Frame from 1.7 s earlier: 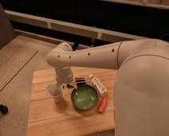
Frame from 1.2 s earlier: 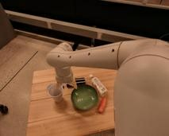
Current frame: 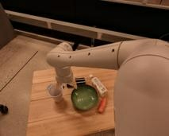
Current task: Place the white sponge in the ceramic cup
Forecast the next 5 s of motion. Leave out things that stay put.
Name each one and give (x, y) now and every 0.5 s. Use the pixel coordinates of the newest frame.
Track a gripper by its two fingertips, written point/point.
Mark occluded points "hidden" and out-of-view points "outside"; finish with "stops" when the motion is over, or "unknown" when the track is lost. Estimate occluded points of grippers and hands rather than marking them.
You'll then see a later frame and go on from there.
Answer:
robot's right gripper: (58, 90)/(75, 88) (58, 90)/(75, 88) (53, 71)/(68, 71) (54, 71)/(69, 71) (54, 77)/(69, 77) (51, 81)/(65, 80) (51, 85)/(65, 85) (48, 85)/(61, 85) (48, 85)/(61, 85) (49, 84)/(62, 84) (50, 86)/(63, 86)

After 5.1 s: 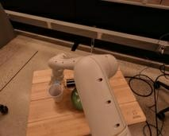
pale blue-white sponge: (56, 85) (55, 85) (55, 84) (54, 82) (53, 75) (53, 74) (58, 85) (56, 85) (56, 86) (55, 86) (55, 87)
robot's right gripper: (50, 86)/(63, 86) (48, 86)/(61, 86) (50, 87)/(57, 87) (54, 84)/(55, 84) (57, 68)/(58, 68) (54, 67)/(55, 67) (60, 78)/(62, 78) (57, 79)/(59, 79) (58, 81)/(59, 81) (56, 80)/(57, 80) (54, 78)/(56, 78)

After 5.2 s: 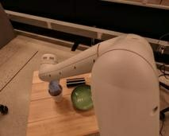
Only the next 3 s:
robot's right gripper: (54, 79)/(55, 78) (53, 81)/(55, 80) (52, 81)/(55, 80) (53, 81)/(54, 81) (48, 84)/(59, 79) (44, 85)/(62, 77) (44, 85)/(62, 77)

